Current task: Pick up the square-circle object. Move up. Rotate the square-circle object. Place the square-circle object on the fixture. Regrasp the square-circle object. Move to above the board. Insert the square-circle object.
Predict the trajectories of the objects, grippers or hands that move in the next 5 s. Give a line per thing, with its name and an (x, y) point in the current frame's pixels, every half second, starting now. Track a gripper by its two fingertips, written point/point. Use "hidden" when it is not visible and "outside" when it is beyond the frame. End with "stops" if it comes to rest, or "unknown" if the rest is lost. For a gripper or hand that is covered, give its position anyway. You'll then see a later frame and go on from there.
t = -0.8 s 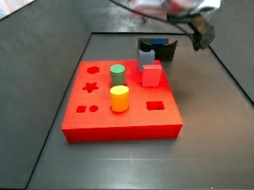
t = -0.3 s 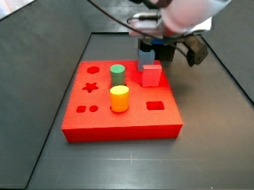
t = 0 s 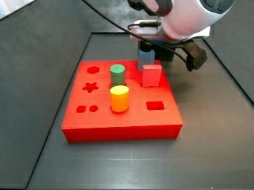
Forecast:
dark blue two-pronged square-circle piece: (158, 42) hidden hidden (163, 12) (164, 0) hidden hidden hidden hidden hidden (111, 1)
gripper: (168, 42)/(145, 43) (163, 44)/(149, 44) (166, 34)/(155, 33) (171, 13)/(160, 12) outside outside outside outside outside outside outside

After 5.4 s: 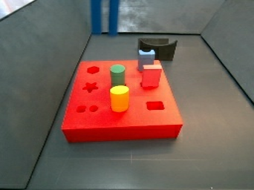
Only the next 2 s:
dark blue two-pronged square-circle piece: (105, 3) (81, 38) (69, 74) (74, 83) (79, 88)
gripper: outside (95, 41)/(71, 41) (84, 72)/(61, 73) (90, 87)/(69, 89) (92, 87)/(72, 88)

